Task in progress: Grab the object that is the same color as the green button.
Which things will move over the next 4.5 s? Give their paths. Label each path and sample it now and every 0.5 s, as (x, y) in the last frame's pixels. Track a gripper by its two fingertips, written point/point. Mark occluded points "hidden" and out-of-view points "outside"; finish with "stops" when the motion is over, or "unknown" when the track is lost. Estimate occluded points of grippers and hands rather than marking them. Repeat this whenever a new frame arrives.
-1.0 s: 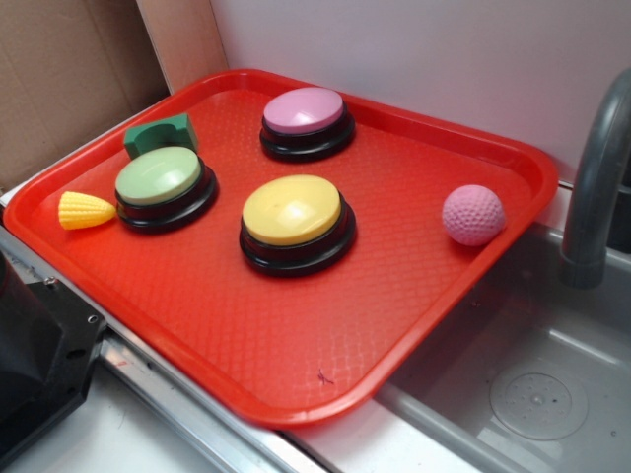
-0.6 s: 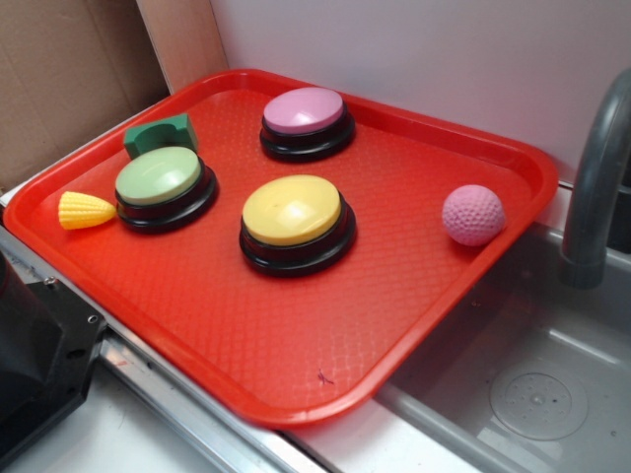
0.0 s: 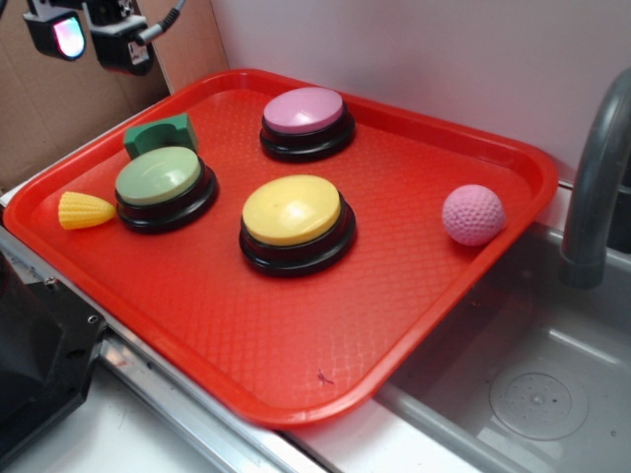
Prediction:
green button: (166, 189) (166, 189) (166, 189) (164, 194) (160, 203) stops
robot's right gripper: (72, 60)/(129, 72) (116, 80)/(150, 104) (131, 120)/(159, 144) (147, 137)/(175, 159) (145, 132)/(160, 142) (117, 46)/(127, 50) (120, 54)/(142, 61) (129, 121)/(167, 131) (152, 157)/(184, 173) (158, 164)/(175, 171)

